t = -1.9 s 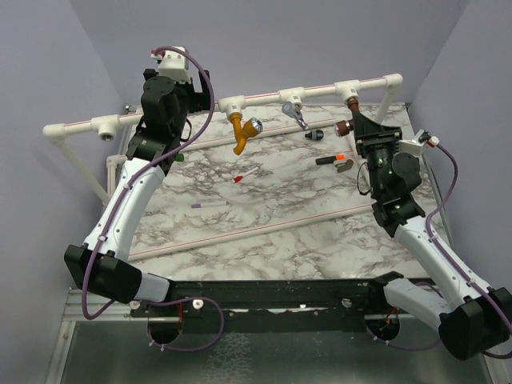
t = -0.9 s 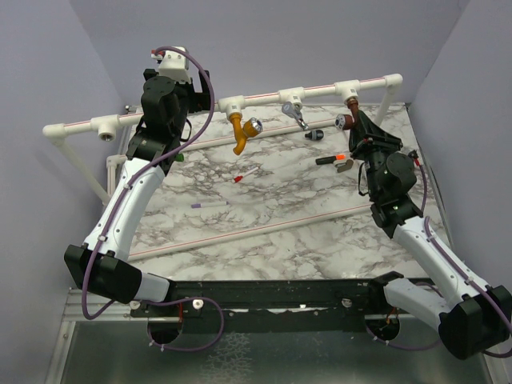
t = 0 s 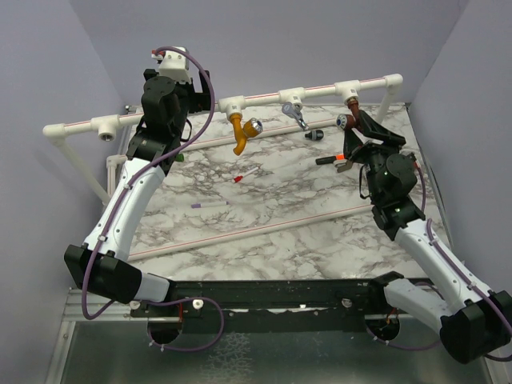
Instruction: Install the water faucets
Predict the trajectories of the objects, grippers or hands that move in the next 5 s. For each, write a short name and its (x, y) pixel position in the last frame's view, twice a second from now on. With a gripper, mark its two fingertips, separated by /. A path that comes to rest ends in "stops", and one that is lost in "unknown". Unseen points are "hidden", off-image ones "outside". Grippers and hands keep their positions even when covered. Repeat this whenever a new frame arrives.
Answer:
robot's right gripper: (362, 112)/(348, 126) (366, 116)/(354, 134) (368, 133)/(373, 149) (361, 146)/(390, 146) (358, 142)/(390, 131) (357, 135)/(384, 117) (347, 131)/(368, 112) (348, 122)/(358, 114) (352, 118)/(355, 116) (354, 117)/(360, 115) (359, 116)/(363, 116)

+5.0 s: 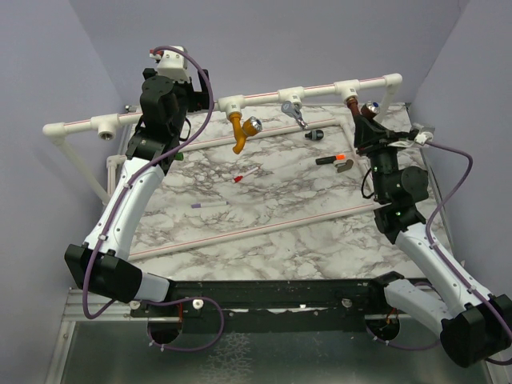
robot's right gripper: (359, 116)/(364, 116) (362, 116)/(363, 119) (362, 117)/(359, 121) (362, 119)/(359, 123) (352, 123)/(344, 140) (360, 129)/(356, 146) (370, 133)/(380, 143) (358, 139)/(383, 133) (345, 149)/(369, 128) (349, 134)/(368, 115) (354, 121)/(366, 108)

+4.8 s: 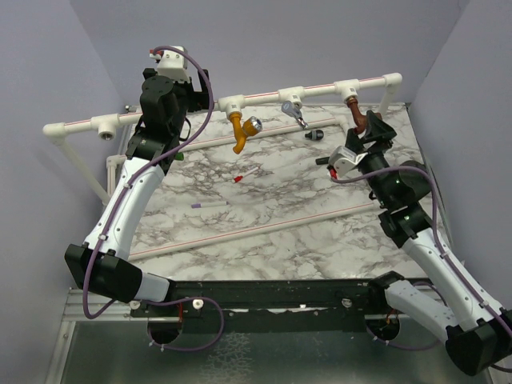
brown faucet: (363, 118) (363, 118) (362, 118) (359, 120) (355, 123) stops
robot's right gripper: (350, 128)/(367, 111) (356, 119)/(365, 109) (359, 115)/(365, 110) (353, 118)/(361, 115) (350, 119)/(358, 119) (350, 119)/(355, 122) (352, 118)/(351, 123) (354, 118)/(351, 124) (360, 117)/(350, 133) (370, 122)/(362, 141) (383, 134)/(395, 146)

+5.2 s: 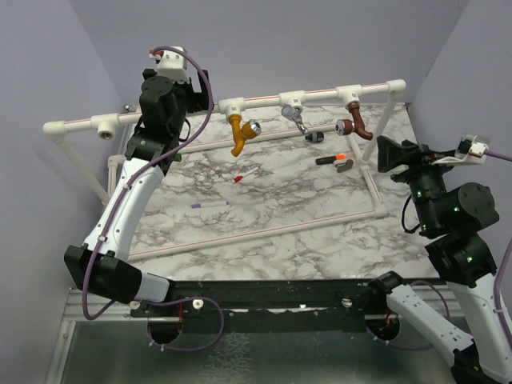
brown faucet: (353, 123) (353, 123) (353, 123) (353, 123) (353, 123) (356, 121) (359, 119) (363, 121) (365, 124) stops
robot's right gripper: (380, 136)/(401, 139) (357, 147)/(382, 130) (352, 149)/(368, 129) (355, 129)/(370, 114) (356, 122)/(361, 116) (353, 122)/(360, 117) (352, 122)/(360, 121) (353, 121)/(358, 124) (357, 121)/(357, 127) (358, 121)/(355, 127) (359, 122)/(355, 133)

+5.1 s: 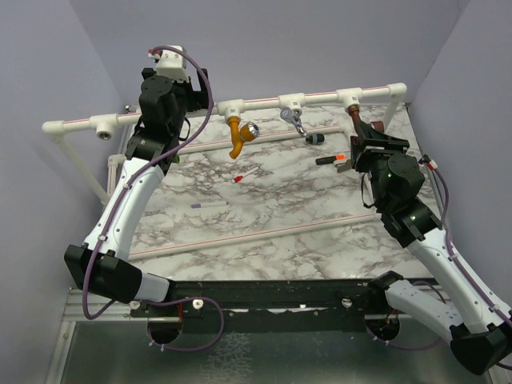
robot's right gripper: (361, 122)/(355, 136) (370, 121)/(364, 141) (371, 128)/(378, 144) (362, 137)/(387, 135) (350, 155)/(375, 133) (345, 154)/(362, 131) (354, 135)/(370, 117) (360, 123)/(367, 115) (359, 123)/(367, 117) (353, 124)/(363, 121) (351, 125)/(360, 127)

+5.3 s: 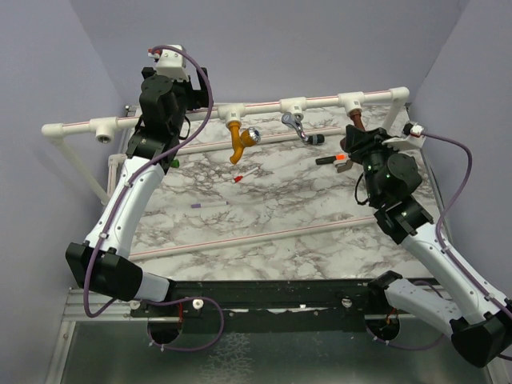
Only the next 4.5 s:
small black nozzle: (315, 139) (316, 141) (316, 142) (317, 146) (318, 152) stops
robot's right gripper: (351, 125)/(358, 129) (352, 126)/(353, 132) (354, 125)/(352, 133) (364, 123)/(359, 139) (376, 125)/(375, 145) (377, 128)/(394, 140) (365, 130)/(392, 126) (355, 134)/(375, 132) (354, 140)/(363, 140) (353, 140)/(358, 142)

